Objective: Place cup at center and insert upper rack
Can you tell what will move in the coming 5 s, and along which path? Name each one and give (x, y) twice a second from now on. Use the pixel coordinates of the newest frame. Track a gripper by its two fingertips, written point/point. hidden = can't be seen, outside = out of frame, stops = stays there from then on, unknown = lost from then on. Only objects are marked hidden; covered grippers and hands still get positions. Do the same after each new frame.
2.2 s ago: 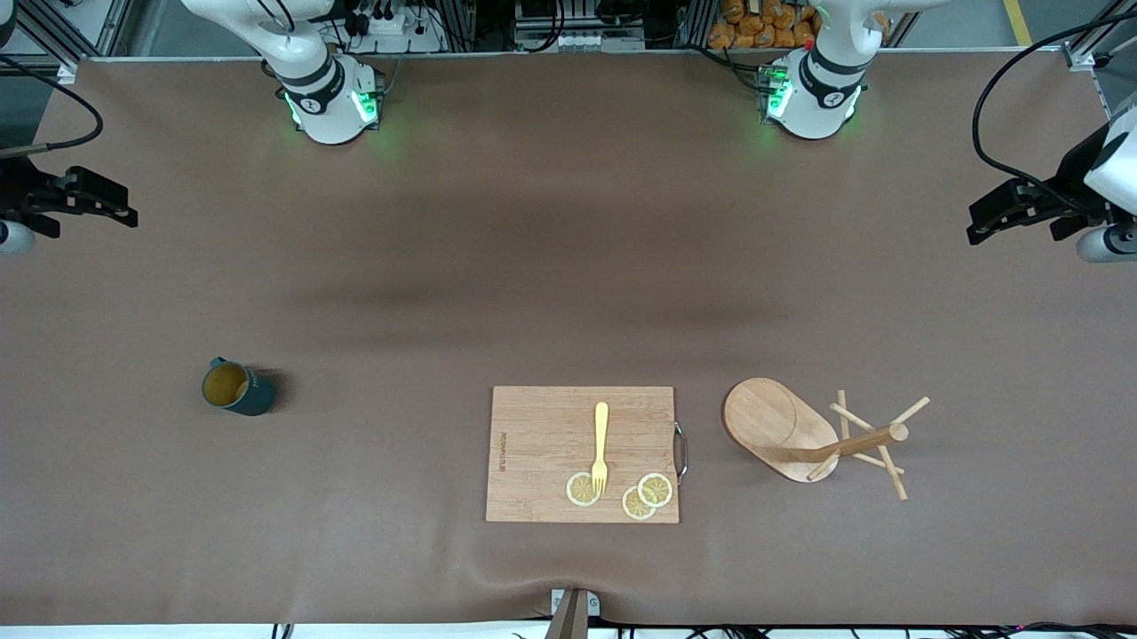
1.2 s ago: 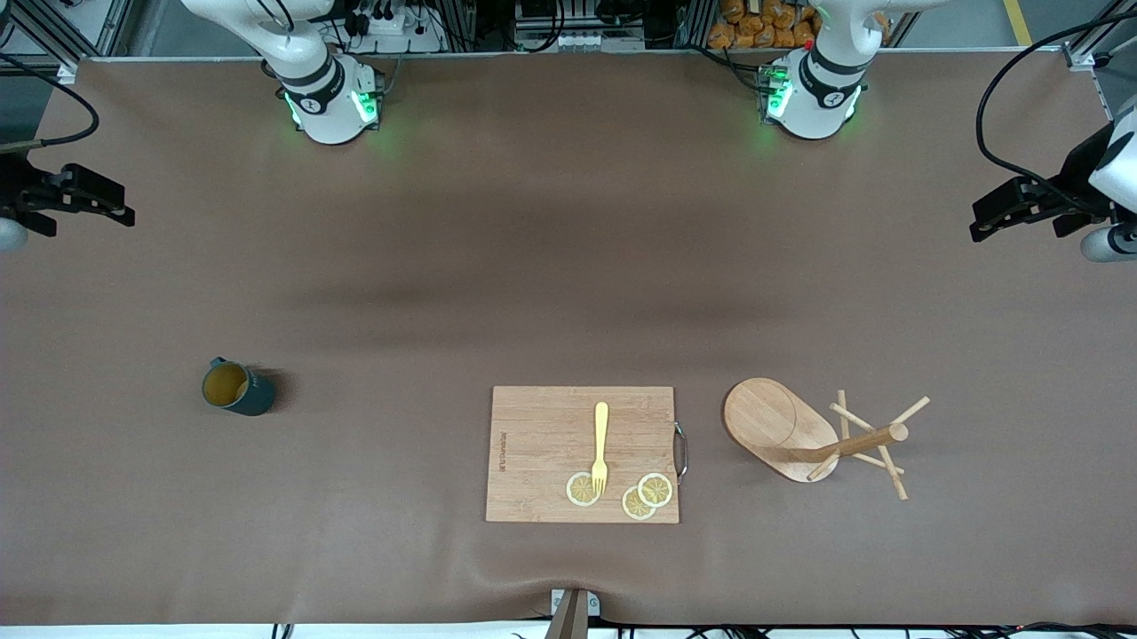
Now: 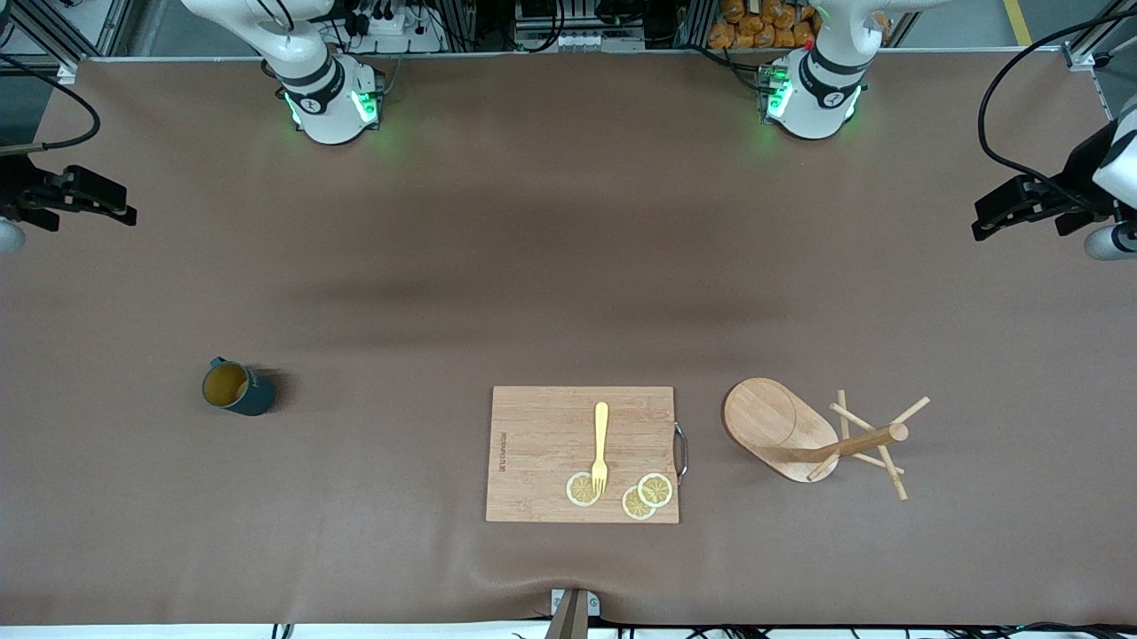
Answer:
teal cup with yellow interior: (238, 387) (238, 387) (238, 387) (238, 387) (238, 387) (238, 387) (238, 387) (238, 387) (244, 390) (277, 382) (315, 371)
robot's right gripper: (60, 223)/(132, 218) (60, 222)/(132, 217) (59, 222)/(130, 217) (90, 276)/(157, 271) (143, 339)/(202, 335) (195, 373)/(247, 370) (224, 387)/(272, 385) (233, 389)/(279, 387) (252, 389)/(268, 387) (259, 390)/(262, 390) (296, 385)/(299, 384)

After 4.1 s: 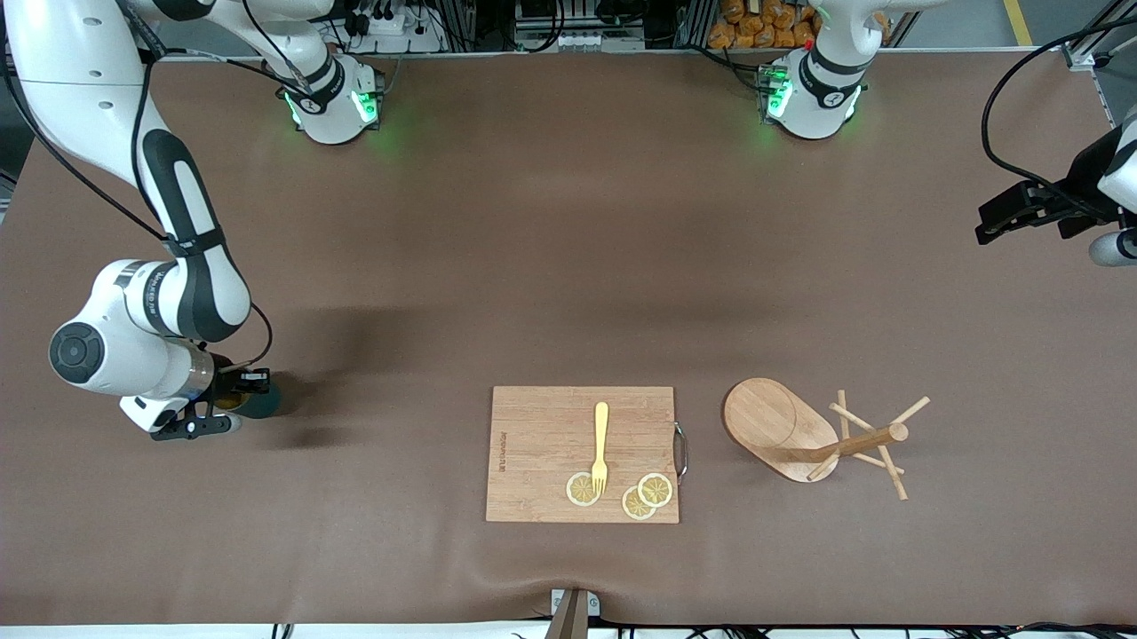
teal cup with yellow interior: (245, 390) (284, 380) (323, 369) (411, 330) hidden hidden (568, 240) stops
robot's left gripper: (981, 239)/(1057, 233) (980, 240)/(1056, 234) (980, 241)/(1055, 234) (980, 241)/(1055, 235) (978, 243)/(1053, 236) (975, 244)/(1049, 238) (966, 265)/(1039, 259) (963, 274)/(1035, 269) (960, 278)/(1032, 273) (955, 279)/(1027, 274) (932, 271)/(1003, 268)
robot's right gripper: (256, 389)/(264, 388) (262, 391)/(265, 391) (311, 377)/(314, 377) (425, 317)/(428, 317) (505, 260)/(508, 260) (562, 234)/(564, 234) (577, 238)/(580, 238) (586, 232)/(588, 232) (589, 238)/(593, 238) (572, 248)/(604, 248) (533, 251)/(585, 249)

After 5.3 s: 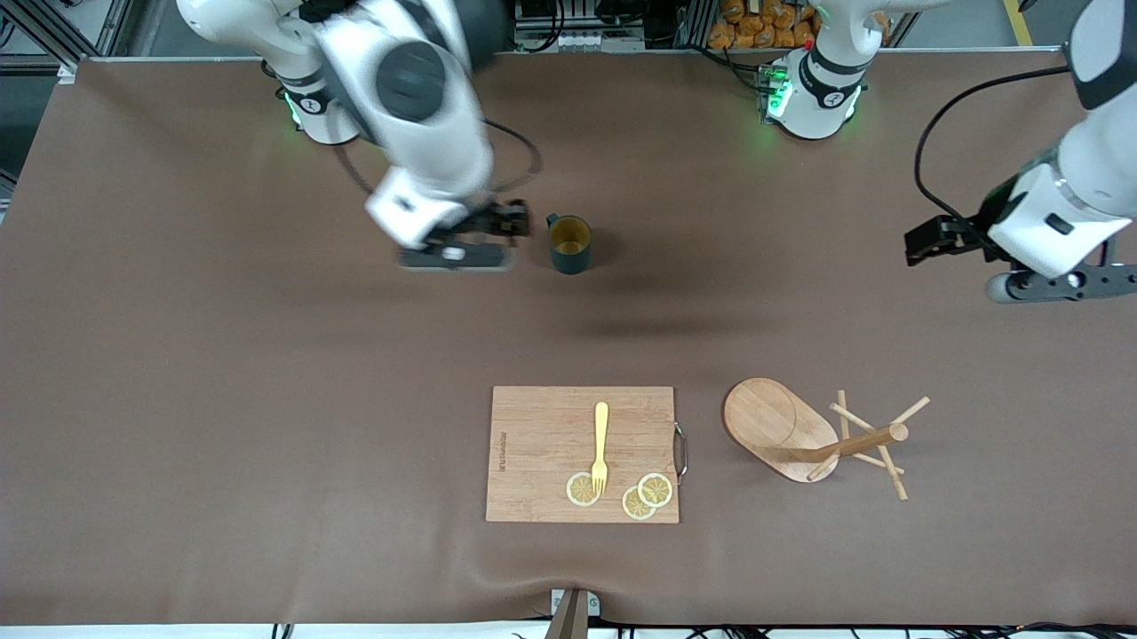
robot's left gripper: (910, 260)/(981, 255) (802, 234)/(869, 222) (713, 205)/(780, 191) (620, 164)/(682, 143) (564, 125)/(619, 100) (538, 141)/(582, 113) (529, 180)/(569, 156) (530, 204)/(567, 182) (535, 232)/(564, 215) (543, 240)/(565, 227) (548, 240)/(563, 230)
robot's right gripper: (447, 241)/(509, 240) (188, 241)/(260, 239) (37, 255)/(112, 252) (50, 263)/(124, 259) (52, 233)/(126, 228) (52, 224)/(126, 219) stops

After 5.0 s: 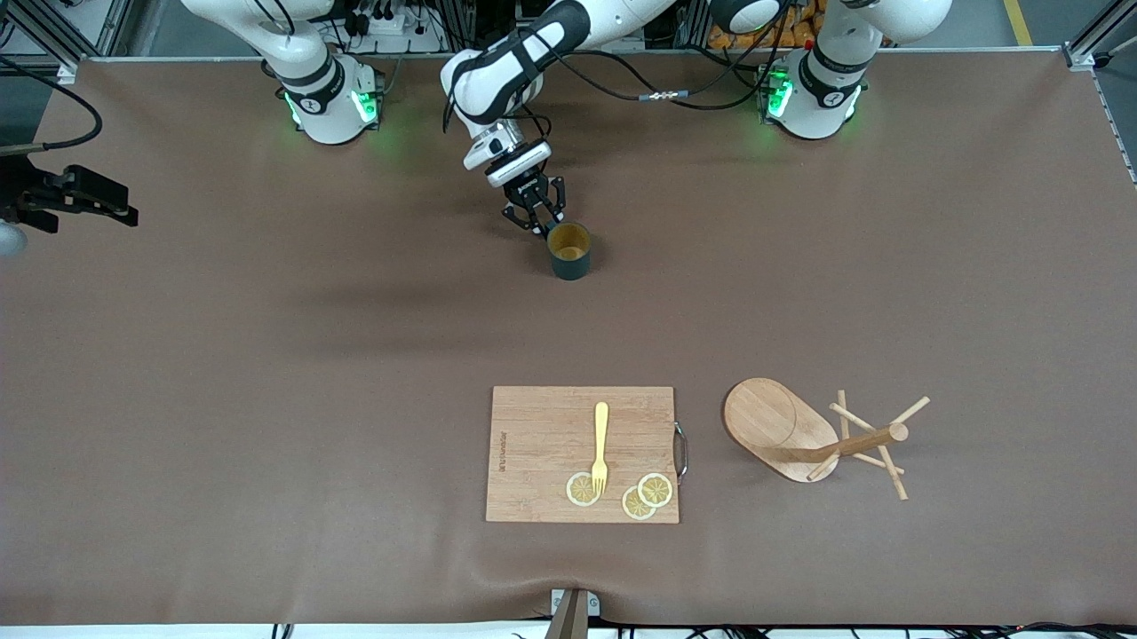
teal cup with yellow interior: (568, 250) (560, 246) (554, 237) (558, 231) (572, 241) (588, 256) (605, 272) (621, 288) (631, 294) (662, 304) (704, 323)
robot's left gripper: (548, 240)/(563, 231) (547, 238)/(555, 233) (529, 224)/(538, 219) (528, 212)/(537, 205) (542, 224)/(550, 216) (574, 254)/(581, 244) (600, 273)/(607, 262) (611, 279)/(617, 268) (604, 269)/(610, 257) (659, 293)/(662, 279) (708, 312)/(711, 298)
robot's right gripper: (59, 225)/(133, 218) (61, 225)/(135, 218) (61, 225)/(135, 218) (61, 225)/(136, 218) (61, 225)/(135, 218) (60, 226)/(134, 219) (59, 226)/(134, 219) (60, 235)/(134, 228) (73, 236)/(146, 232) (70, 243)/(144, 240) (58, 250)/(135, 246)

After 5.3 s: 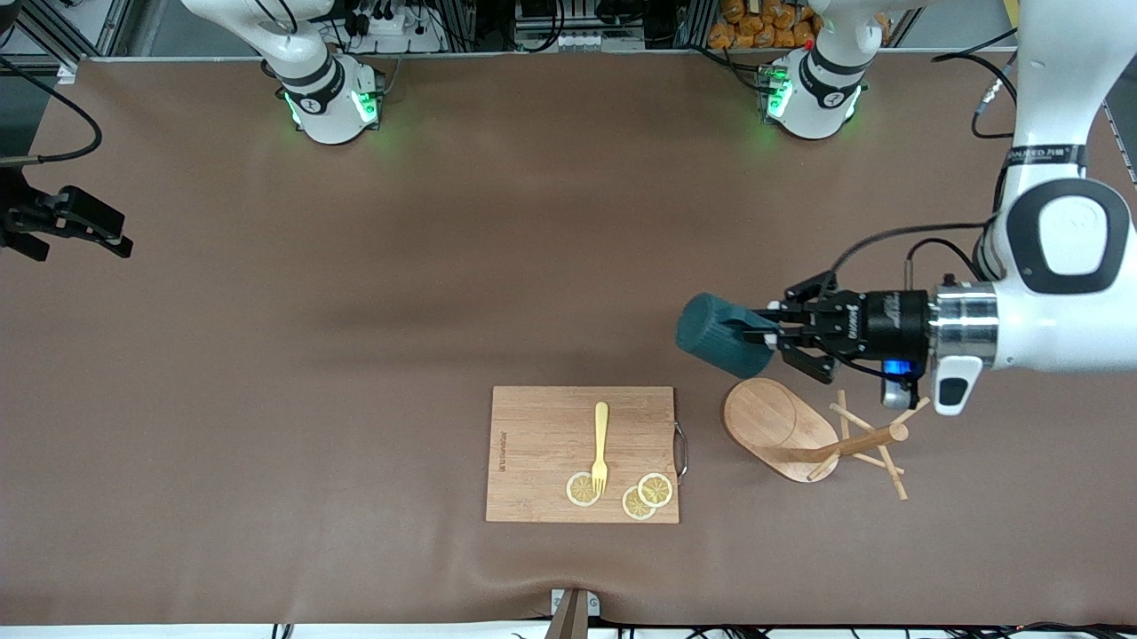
teal cup with yellow interior: (727, 335) (761, 356) (787, 369) (801, 378) (808, 382) (817, 387) (828, 395) (831, 403) stops
robot's left gripper: (741, 331)/(742, 317) (780, 355)/(780, 341) (812, 369)/(812, 355) (829, 380)/(828, 366) (832, 381)/(830, 367) (846, 386)/(844, 373) (852, 391)/(850, 378) (856, 400)/(853, 387) stops
robot's right gripper: (49, 253)/(127, 250) (47, 254)/(126, 251) (57, 256)/(135, 251) (78, 256)/(156, 250) (79, 256)/(157, 250) (81, 256)/(158, 250) (80, 256)/(158, 250) (53, 257)/(129, 255) (53, 257)/(129, 255) (57, 258)/(133, 256) (65, 260)/(141, 258)

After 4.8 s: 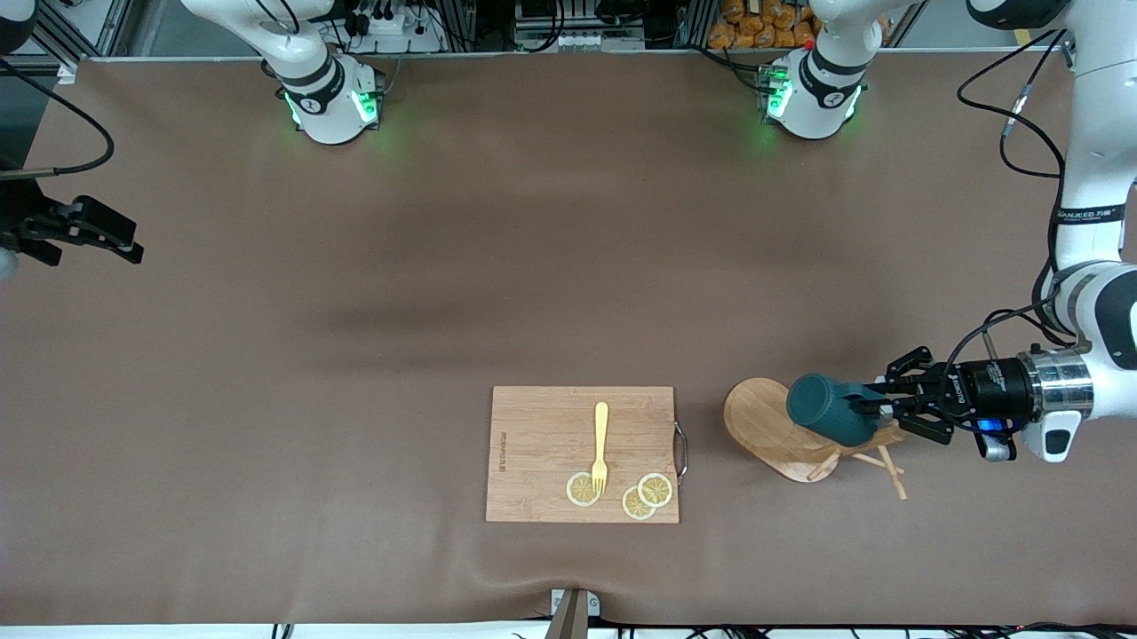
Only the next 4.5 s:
robot's left gripper: (859, 406)/(857, 393) (861, 408)/(858, 395) (863, 416)/(857, 389) (878, 433)/(865, 376) (898, 419)/(888, 362) (912, 368)/(916, 317) (908, 320)/(935, 280) (928, 256)/(984, 234) (911, 222)/(979, 206) (911, 201)/(983, 192)
robot's right gripper: (61, 258)/(137, 256) (68, 262)/(144, 260) (72, 266)/(147, 263) (72, 266)/(147, 263) (72, 266)/(147, 263) (62, 263)/(137, 261) (47, 242)/(125, 241) stops

